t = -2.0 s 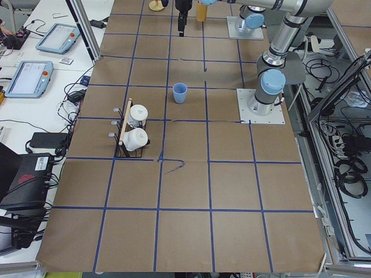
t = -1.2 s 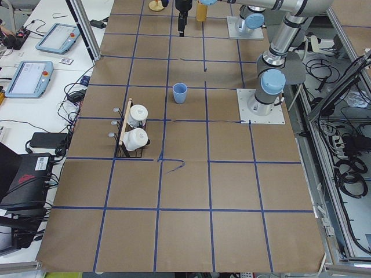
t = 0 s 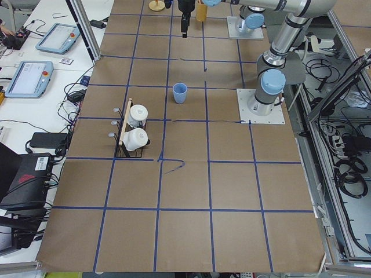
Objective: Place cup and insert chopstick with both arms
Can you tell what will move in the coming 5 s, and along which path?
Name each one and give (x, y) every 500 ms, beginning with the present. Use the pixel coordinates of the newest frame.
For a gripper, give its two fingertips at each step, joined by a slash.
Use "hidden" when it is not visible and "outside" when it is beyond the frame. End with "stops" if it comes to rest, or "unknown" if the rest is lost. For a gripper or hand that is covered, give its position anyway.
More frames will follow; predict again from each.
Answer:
right gripper: (184, 38)/(184, 35) (185, 38)/(185, 35) (185, 38)/(185, 35) (185, 39)/(185, 36) (185, 39)/(185, 36) (184, 40)/(184, 37) (184, 43)/(184, 40) (182, 48)/(182, 45) (181, 54)/(181, 51) (181, 64)/(180, 60) (181, 76)/(181, 73)

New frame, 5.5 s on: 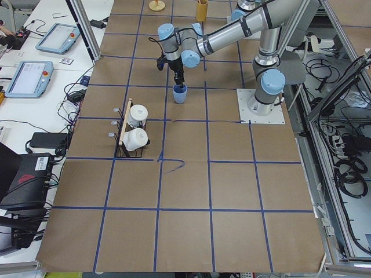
light blue cup: (180, 93) (179, 91) (177, 85) (173, 66) (167, 53) (162, 49) stops
pink chopstick: hidden hidden hidden hidden hidden hidden hidden hidden hidden (166, 9) (163, 17)
right gripper: (181, 88)/(181, 85) (180, 85)/(180, 83) (178, 78)/(178, 76) (174, 59)/(174, 58) (167, 46)/(167, 44) (163, 43)/(163, 41) (163, 40)/(163, 37) (164, 25)/(164, 22) (173, 27)/(173, 24) (183, 34)/(183, 31) (182, 36)/(182, 33)

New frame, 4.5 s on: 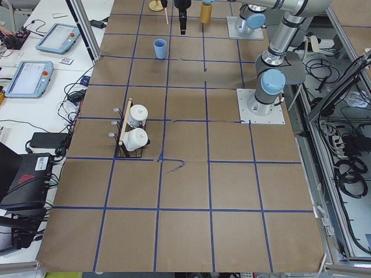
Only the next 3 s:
pink chopstick: (166, 9) (163, 16) (160, 24) (159, 28) (160, 32) (163, 39) (165, 44)

